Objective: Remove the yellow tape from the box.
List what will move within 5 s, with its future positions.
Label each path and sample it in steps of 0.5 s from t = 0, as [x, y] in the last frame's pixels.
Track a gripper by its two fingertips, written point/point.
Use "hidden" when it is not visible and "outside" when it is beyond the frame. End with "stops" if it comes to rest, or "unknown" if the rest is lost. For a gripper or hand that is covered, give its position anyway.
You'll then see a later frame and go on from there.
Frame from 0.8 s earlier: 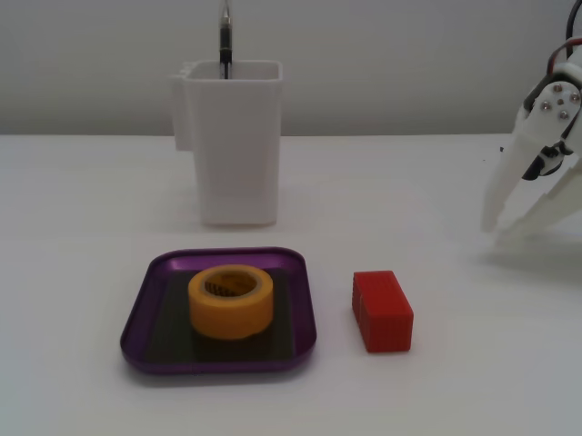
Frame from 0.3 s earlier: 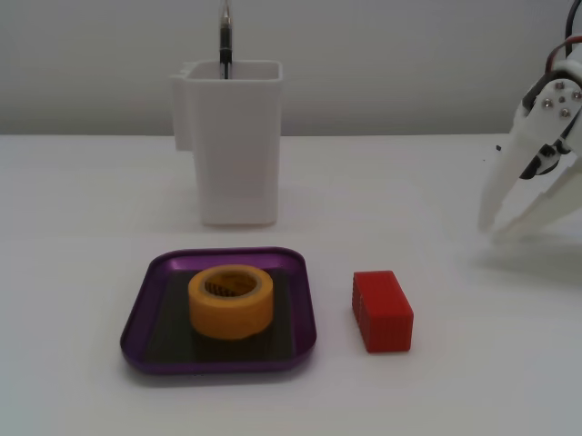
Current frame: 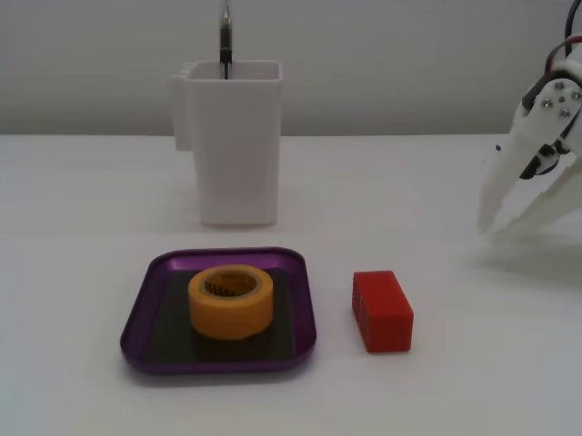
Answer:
yellow tape roll: [231, 302] [231, 302] [231, 302] [230, 301] [228, 300] [226, 300] [328, 255] [431, 211] [474, 249] [476, 274] [475, 277]
white robot gripper: [482, 230]/[494, 241] [421, 221]/[452, 227] [360, 213]/[410, 214] [315, 229]/[365, 228] [281, 261]/[319, 260] [247, 292]/[273, 292] [349, 248]/[374, 250] [452, 203]/[475, 207] [492, 242]/[516, 243] [483, 238]/[520, 238] [497, 185]/[533, 197]

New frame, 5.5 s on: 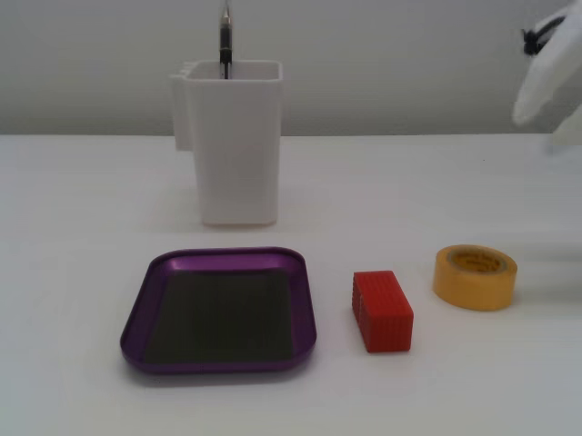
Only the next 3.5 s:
white robot gripper: [518, 123]/[549, 152] [495, 211]/[531, 233] [491, 251]/[532, 271] [497, 252]/[528, 268] [502, 254]/[524, 265] stops

